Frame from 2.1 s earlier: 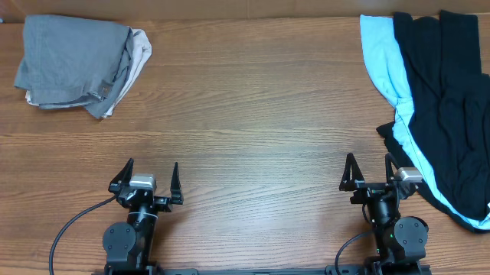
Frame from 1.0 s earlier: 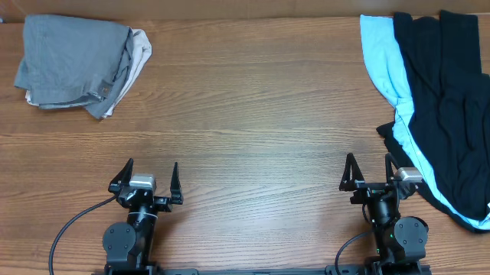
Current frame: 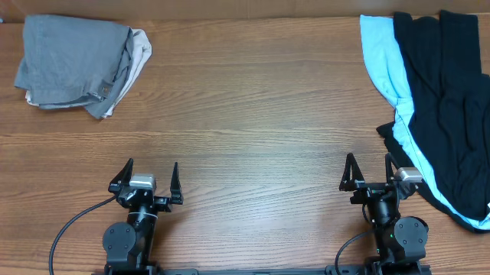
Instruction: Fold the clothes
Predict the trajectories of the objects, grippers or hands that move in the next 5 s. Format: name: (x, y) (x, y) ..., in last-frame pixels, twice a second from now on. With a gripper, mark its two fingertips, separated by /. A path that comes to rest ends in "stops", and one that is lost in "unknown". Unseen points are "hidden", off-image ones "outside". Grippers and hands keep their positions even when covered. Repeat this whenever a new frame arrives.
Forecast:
robot's left gripper: (133, 160)/(174, 163) (131, 160)/(173, 162) (129, 161)/(171, 162) (129, 161)/(171, 162) (129, 154)/(173, 158) (129, 114)/(174, 123) (132, 85)/(176, 98) (155, 85)/(191, 95) (171, 71)/(205, 85) stops
robot's right gripper: (349, 156)/(387, 156) (349, 156)/(387, 156) (349, 156)/(387, 156) (350, 155)/(388, 154) (343, 157)/(381, 153) (357, 150)/(401, 145) (348, 108)/(392, 108) (372, 102)/(411, 114) (415, 112)/(448, 131) (441, 119)/(470, 139) (456, 125)/(483, 146)

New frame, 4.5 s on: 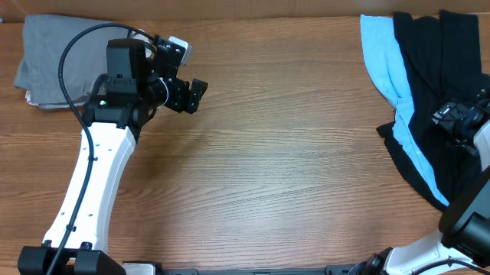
black t-shirt: (451, 103) (451, 103) (451, 103) (452, 105) (431, 95) (306, 121) (299, 126) (292, 132) (292, 134) (297, 133) (301, 132)
robot's left gripper: (173, 71)/(205, 84) (173, 71)/(205, 84) (173, 72)/(205, 84) (183, 69)/(194, 73) (149, 43)/(153, 43) (114, 47)/(119, 47) (109, 51)/(118, 50) (142, 61)/(157, 62) (155, 65)/(170, 67) (156, 66)/(171, 67) (158, 67)/(172, 68)
robot's right gripper: (441, 119)/(470, 139) (456, 125)/(483, 146) (463, 138)/(470, 144) (464, 127)/(464, 127) (355, 100)/(355, 100) (219, 145)/(220, 145) (256, 120)/(277, 115) (290, 137)/(315, 133) (296, 145)/(316, 142) (329, 138)/(329, 138) (381, 163)/(382, 163)

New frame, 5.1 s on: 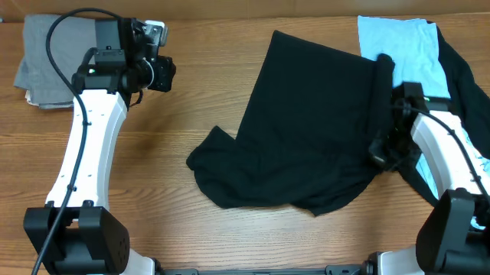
black t-shirt: (302, 131) (304, 130) (305, 130) (305, 130) (305, 130) (305, 130) (305, 130) (281, 127) (233, 124) (212, 123) (215, 124)
robot's left gripper: (160, 67)/(174, 69) (186, 58)/(201, 63) (223, 23)/(242, 34) (237, 15)/(257, 28) (251, 51)/(268, 65) (258, 71)/(276, 87) (259, 79)/(271, 90) (247, 85)/(247, 85) (144, 108)/(146, 108) (148, 107)/(156, 106) (150, 60)/(165, 58)
robot's right gripper: (384, 172)/(385, 172) (359, 170)/(392, 186) (371, 116)/(408, 133) (365, 117)/(400, 135) (355, 129)/(389, 146) (345, 129)/(379, 144) (347, 128)/(379, 142) (348, 129)/(378, 141) (321, 128)/(348, 137) (293, 143)/(310, 145) (287, 155)/(293, 154)

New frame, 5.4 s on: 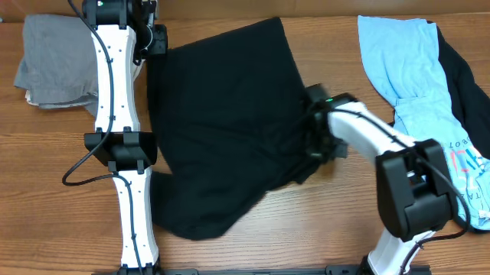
black t-shirt: (224, 127) (289, 132) (320, 131) (322, 131) (323, 131) (323, 131) (323, 131) (323, 131) (323, 131) (321, 131) (269, 128)
robot's left gripper: (152, 54)/(167, 53) (160, 52)/(175, 52) (165, 65)/(178, 64) (176, 87)/(194, 89) (192, 82)/(212, 85) (179, 57)/(208, 65) (214, 71)/(237, 82) (224, 83)/(242, 94) (224, 90)/(237, 98) (217, 96)/(223, 98) (164, 107)/(170, 106)
robot's right gripper: (329, 158)/(330, 158) (401, 121)/(401, 121) (437, 99)/(437, 99) (421, 90)/(449, 116) (404, 86)/(436, 110) (364, 142)/(399, 160) (350, 152)/(383, 169) (351, 151)/(385, 168) (352, 150)/(386, 167) (352, 148)/(386, 164) (349, 144)/(382, 160)

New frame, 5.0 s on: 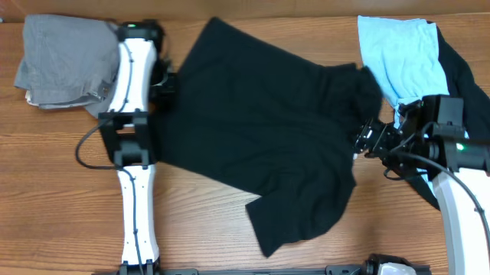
black t-shirt: (269, 128) (261, 128) (257, 128) (259, 127) (276, 122) (286, 118) (286, 118) (286, 118) (286, 118) (286, 118) (280, 121)
robot's left gripper: (164, 107)/(170, 106) (140, 114)/(157, 111) (152, 91)/(174, 91) (143, 25)/(174, 27) (144, 26)/(174, 29) (143, 26)/(174, 29) (124, 30)/(160, 33) (101, 66)/(146, 65) (168, 91)/(196, 92) (203, 110)/(223, 114) (190, 119)/(213, 120)
robot's right gripper: (349, 144)/(382, 160) (348, 121)/(378, 136) (352, 112)/(377, 123) (353, 125)/(363, 129) (382, 107)/(382, 107) (378, 83)/(413, 95) (395, 82)/(438, 98) (396, 156)/(441, 180) (355, 169)/(390, 189) (350, 171)/(382, 190) (350, 169)/(382, 189)

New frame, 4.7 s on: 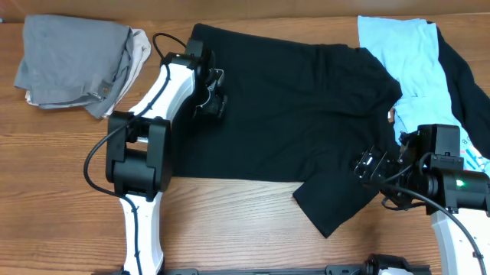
black t-shirt: (286, 118) (274, 122) (265, 126) stops
robot's left gripper: (201, 111)/(221, 114) (179, 125)/(201, 124) (158, 136)/(191, 134) (139, 68)/(180, 63) (98, 98)/(151, 90) (115, 152)/(158, 136) (125, 179)/(155, 155) (146, 187)/(163, 167) (147, 197)/(166, 173) (151, 194)/(164, 173) (147, 199)/(159, 179)
robot's right gripper: (350, 170)/(382, 190) (349, 169)/(381, 189) (349, 160)/(379, 179) (352, 174)/(383, 194) (351, 198)/(383, 221) (341, 208)/(368, 230) (340, 197)/(366, 216) (341, 183)/(367, 201) stops

